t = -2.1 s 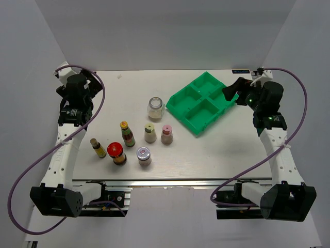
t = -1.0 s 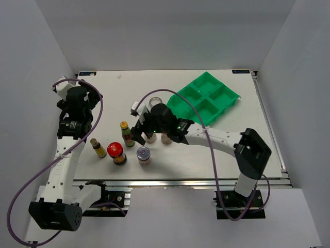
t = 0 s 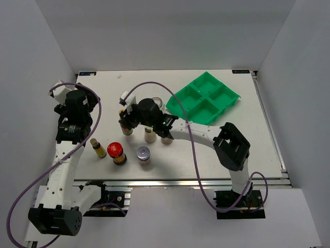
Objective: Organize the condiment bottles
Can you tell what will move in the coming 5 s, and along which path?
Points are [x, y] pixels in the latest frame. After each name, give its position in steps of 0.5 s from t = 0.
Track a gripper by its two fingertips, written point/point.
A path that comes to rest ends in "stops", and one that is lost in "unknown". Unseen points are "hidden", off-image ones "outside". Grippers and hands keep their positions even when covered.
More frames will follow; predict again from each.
green-label sauce bottle with yellow cap: [125, 123] [159, 91] [188, 89] [189, 90] stops
small yellow-label bottle: [98, 148] [98, 148] [98, 148] [98, 148] [98, 148] [98, 148] [98, 148] [98, 148] [99, 145] [94, 119] [129, 82]
robot's left gripper: [76, 108]/[90, 94] [76, 108]/[90, 94] [76, 107]/[90, 93] [78, 110]/[91, 95] [82, 120]/[96, 106] [82, 139]/[98, 127] [89, 149]/[103, 139] [89, 146]/[102, 138] [93, 145]/[99, 141] [88, 126]/[94, 122] [110, 80]/[116, 77]
robot's right gripper: [119, 120]/[124, 113] [175, 60]/[183, 57] [185, 80]/[191, 78] [186, 85]/[193, 83] [187, 84]/[198, 82] [188, 73]/[204, 71] [202, 73]/[219, 74] [212, 83]/[230, 86] [220, 92]/[238, 96] [225, 94]/[242, 99] [230, 95]/[248, 102]

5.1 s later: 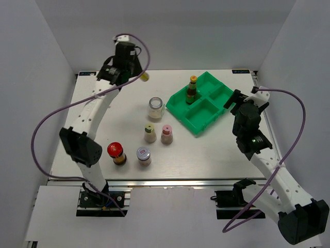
small yellow-label bottle: [141, 72] [175, 82] [180, 93] [181, 99] [181, 99] [181, 99] [181, 99] hidden hidden [181, 99] [181, 99]
pink-capped spice shaker: [167, 135] [167, 135] [167, 135] [167, 135] [167, 135] [167, 135] [167, 135] [170, 127] [192, 98] [214, 72] [206, 82]
robot's left gripper: [132, 70]/[139, 68] [171, 78]/[177, 78] [177, 88]/[182, 89] [179, 93]/[184, 95] [175, 90]/[188, 94] [143, 88]/[161, 89] [103, 111]/[119, 102] [102, 110]/[118, 100] [101, 107]/[115, 96] [97, 104]/[111, 94] [96, 105]/[109, 94]
robot's right gripper: [233, 95]/[251, 102] [236, 99]/[253, 107] [235, 102]/[253, 109] [234, 102]/[252, 109] [230, 103]/[249, 108] [185, 116]/[201, 109] [160, 129]/[173, 121] [163, 130]/[171, 126] [191, 86]/[201, 85] [211, 59]/[221, 60] [203, 79]/[211, 81]

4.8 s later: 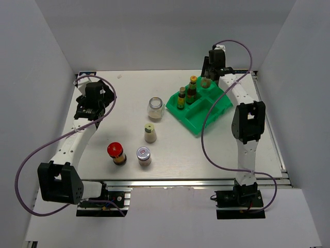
pink-capped spice shaker: [207, 79] [204, 86] [204, 86] hidden [204, 86] stops
yellow-capped spice shaker: [150, 133] [150, 133] [150, 133] [150, 133] [150, 133] [151, 133] [188, 90] [216, 57] [213, 73] [212, 79] [212, 80]
robot's left gripper: [95, 104]/[109, 93] [97, 106]/[111, 95] [98, 107]/[112, 96] [94, 109]/[107, 97] [96, 118]/[109, 106] [96, 119]/[109, 108] [95, 115]/[108, 103] [95, 103]/[108, 92] [96, 104]/[109, 93] stops
robot's right gripper: [205, 73]/[213, 74] [201, 83]/[209, 85] [202, 78]/[215, 81] [159, 94]/[175, 87] [143, 129]/[156, 120] [144, 127]/[152, 123] [173, 86]/[182, 83] [217, 49]/[225, 51] [214, 69]/[221, 72] [209, 75]/[219, 79] [209, 70]/[222, 75]

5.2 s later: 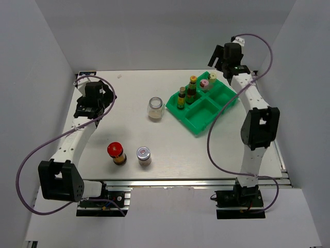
red-lidded sauce jar: [117, 154] [117, 154] [117, 154] [117, 154] [118, 151] [136, 133] [175, 101] [205, 106] [206, 109] stops
robot's left gripper: [97, 105]/[110, 94] [100, 120]/[114, 109] [89, 137]/[104, 125] [86, 136]/[101, 124] [82, 134]/[97, 121] [88, 133]/[102, 121] [93, 131]/[107, 119] [98, 129]/[112, 118] [99, 129]/[112, 117] [100, 128]/[114, 117] [100, 132]/[115, 122]
robot's right gripper: [212, 62]/[226, 67] [163, 97]/[178, 90] [121, 158]/[126, 142] [110, 157]/[118, 142] [107, 151]/[115, 140] [121, 141]/[129, 130] [176, 89]/[189, 85] [200, 95]/[213, 95] [201, 100]/[213, 101] [199, 90]/[214, 91] [158, 117]/[171, 105]

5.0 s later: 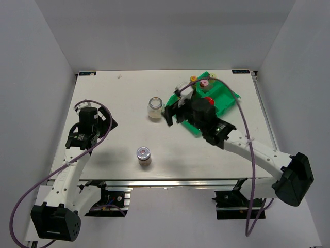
small jar with white printed lid: [144, 156] [144, 156] [144, 156] [159, 142] [189, 114] [195, 117] stops
robot's left gripper: [100, 132]/[114, 122] [101, 131]/[116, 122] [101, 132]/[116, 122] [100, 132]/[114, 122] [102, 124]/[115, 113] [109, 116]/[122, 106] [110, 113]/[123, 103] [110, 112]/[124, 102] [107, 114]/[121, 105] stops
robot's right gripper: [161, 112]/[175, 102] [139, 155]/[147, 140] [137, 159]/[145, 146] [147, 148]/[156, 139] [185, 111]/[196, 108] [189, 112]/[200, 109] [187, 110]/[201, 107] [173, 102]/[188, 95] [151, 102]/[163, 93] [150, 107]/[161, 98] [151, 106]/[160, 99]

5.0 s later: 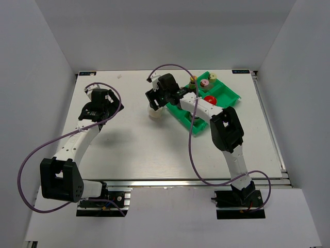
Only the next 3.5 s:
clear glass jar with metal rim: [156, 107] [158, 96] [212, 68] [227, 85] [224, 95] stops
robot's left gripper: [106, 115]/[120, 105] [106, 114]/[120, 105] [106, 113]/[119, 104] [103, 111]/[117, 101] [103, 112]/[117, 102] [103, 112]/[117, 103] [102, 110]/[116, 100] [98, 106]/[113, 96]
robot's right gripper: [151, 106]/[160, 99] [153, 93]/[163, 86] [210, 62]/[224, 59] [222, 83]/[234, 81] [219, 90]/[231, 87] [218, 93]/[229, 90] [220, 82]/[234, 79] [236, 72]/[254, 73]

